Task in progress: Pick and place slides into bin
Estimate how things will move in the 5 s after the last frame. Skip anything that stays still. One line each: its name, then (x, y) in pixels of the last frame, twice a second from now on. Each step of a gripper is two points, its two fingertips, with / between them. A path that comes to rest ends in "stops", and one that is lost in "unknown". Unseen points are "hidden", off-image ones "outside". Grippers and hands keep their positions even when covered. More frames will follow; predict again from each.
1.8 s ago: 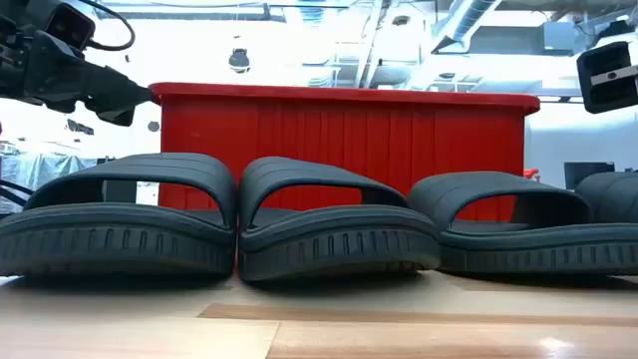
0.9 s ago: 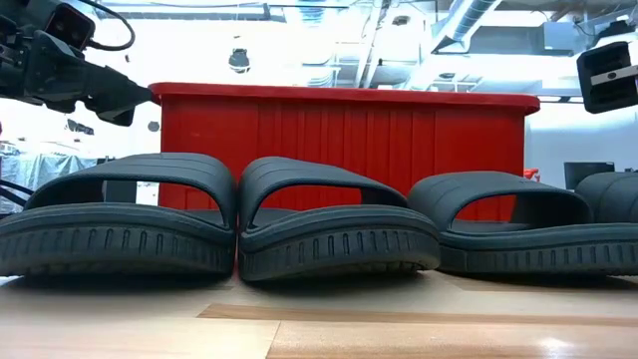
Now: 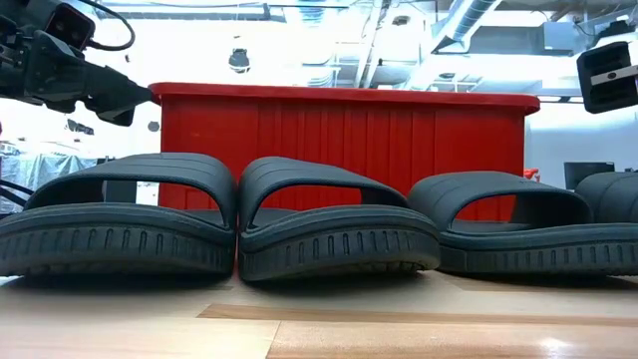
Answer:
robot's left gripper: (149, 91)/(125, 79) (149, 91)/(125, 79) (149, 91)/(125, 79) (149, 91)/(125, 79) (149, 91)/(125, 79) (149, 91)/(125, 79) (149, 90)/(125, 78) (149, 89)/(126, 77) (154, 87)/(133, 79) (143, 86)/(113, 79) (128, 80)/(95, 76)

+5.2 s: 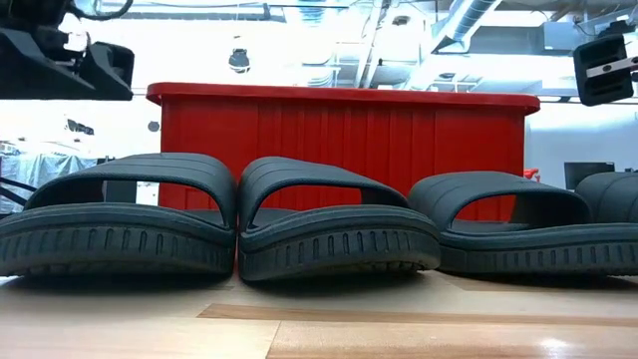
black slide sandal: (119, 218) (119, 218) (119, 218) (119, 218) (119, 218) (119, 218) (119, 218) (119, 218) (125, 226) (124, 225) (104, 147)
robot's left gripper: (131, 89)/(97, 88) (165, 72)/(140, 66) outside outside (118, 64)/(57, 27) (88, 34)/outside (138, 131)/(43, 95) (110, 216)/outside (118, 316)/outside (98, 325)/(90, 329) outside

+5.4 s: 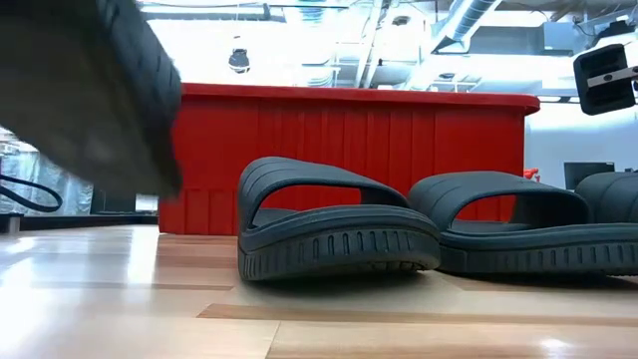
black slide sandal: (88, 85) (244, 6) hidden (273, 22) hidden hidden hidden hidden hidden hidden hidden
robot's left gripper: outside outside outside outside (263, 60)/(263, 60) (255, 113)/(255, 113) (247, 148)/(247, 148) (243, 180)/(243, 180) (244, 179)/(240, 180) (245, 179)/(239, 181) (252, 157)/(247, 158)

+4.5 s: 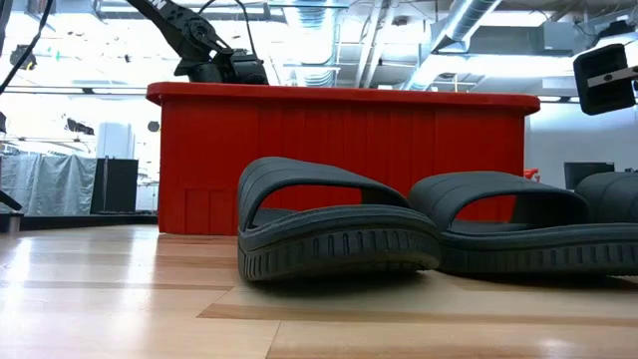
black slide sandal: (334, 221) (334, 221) (334, 221) (334, 221) (334, 221) (334, 221) (334, 221) (334, 221) (334, 223) (337, 233) (338, 235)
robot's left gripper: (245, 179)/(239, 181) (252, 157)/(247, 158) (271, 87)/(269, 92) (284, 38)/(288, 38) outside (316, 23)/(323, 3) (357, 79)/(379, 37) (340, 139)/(354, 124) (340, 229)/(351, 236) (352, 293)/(365, 319) (354, 327)/(355, 331)

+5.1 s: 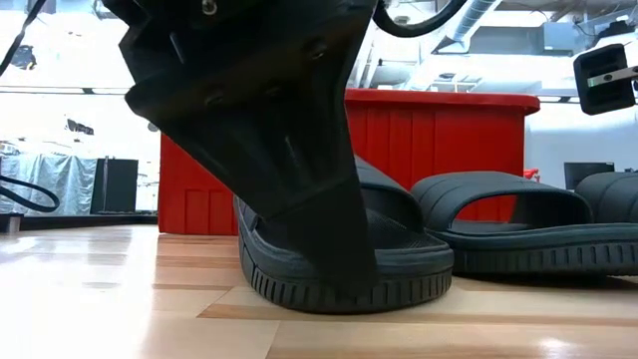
black slide sandal: (338, 234) (338, 234) (321, 183) (304, 131) (283, 94) (296, 48) hidden hidden (299, 10) (298, 41) (296, 94)
robot's left gripper: (355, 332)/(355, 334) (362, 299)/(362, 300) (321, 237)/(320, 237) (277, 72)/(277, 72) outside outside outside outside outside outside (274, 53)/(274, 53)

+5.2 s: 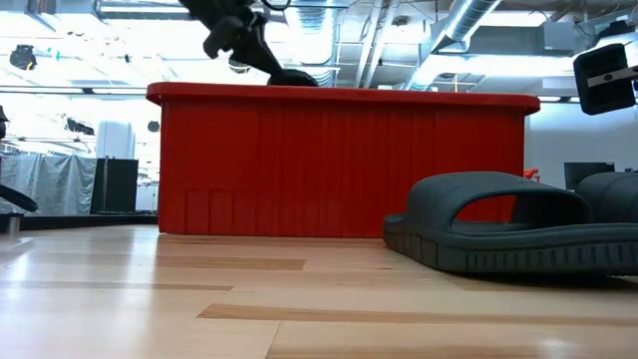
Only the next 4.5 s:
robot's left gripper: (283, 69)/(283, 69) (278, 97)/(278, 97) (276, 100)/(276, 100) (277, 115)/(277, 115) (281, 123)/(281, 123) (280, 124)/(280, 124) (278, 120)/(278, 120) (274, 123)/(274, 123) stops

